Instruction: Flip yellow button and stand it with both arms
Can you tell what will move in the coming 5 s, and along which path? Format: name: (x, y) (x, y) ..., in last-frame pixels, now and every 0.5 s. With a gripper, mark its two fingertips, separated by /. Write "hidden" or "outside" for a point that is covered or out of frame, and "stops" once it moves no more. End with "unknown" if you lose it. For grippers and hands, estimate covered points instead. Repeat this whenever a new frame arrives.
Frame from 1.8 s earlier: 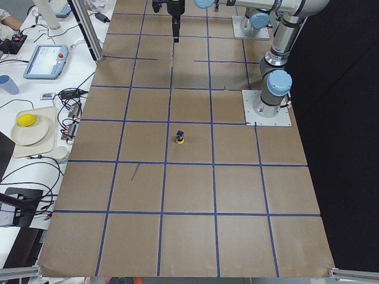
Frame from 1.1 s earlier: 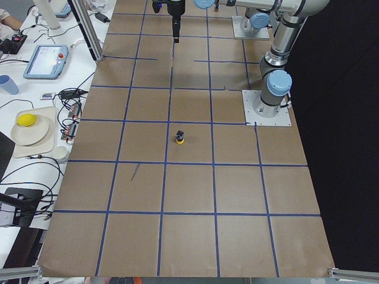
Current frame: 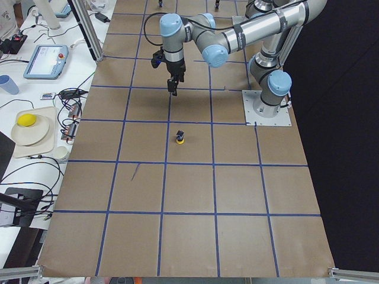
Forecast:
yellow and black push button: (180, 137) (180, 137) (180, 137) (180, 137) (180, 137) (180, 137) (180, 138) (181, 124) (182, 105) (182, 96) hidden
robot's left gripper: (176, 99)/(182, 87) (177, 127)/(183, 113) (172, 137)/(179, 124) (176, 141)/(183, 127) (176, 143)/(183, 130) (176, 143)/(183, 130) (177, 142)/(183, 131) (178, 139)/(181, 133) (178, 119)/(181, 113) (181, 82)/(184, 76) (181, 44)/(182, 37)

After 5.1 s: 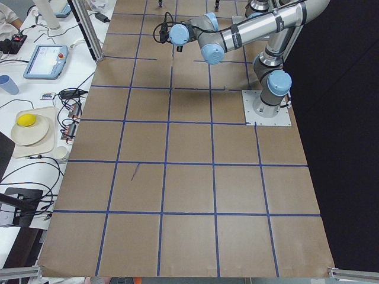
robot's left gripper: (181, 39)/(182, 31) (180, 21)/(179, 13) (180, 12)/(179, 4) (180, 10)/(178, 2) (180, 8)/(178, 0) (179, 8)/(178, 0) (179, 8)/(178, 0) (180, 8)/(178, 1) (181, 14)/outside (181, 25)/(178, 7) (181, 39)/(180, 22)
robot's right gripper: outside outside outside outside/(187, 1) (172, 1)/(186, 4) outside/(186, 3) (174, 1)/(184, 4) (175, 2)/(182, 4) outside/(179, 1) outside outside

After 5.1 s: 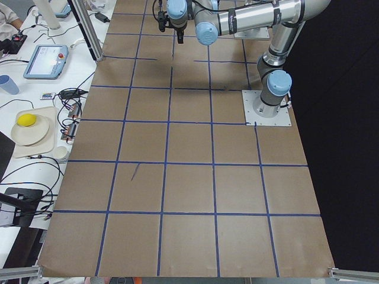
robot's left gripper: (179, 41)/(179, 25) (176, 50)/(178, 37) (178, 52)/(180, 40) stops
robot's right gripper: outside outside outside outside outside (185, 2)/outside (185, 2)/outside (182, 2)/outside outside outside outside

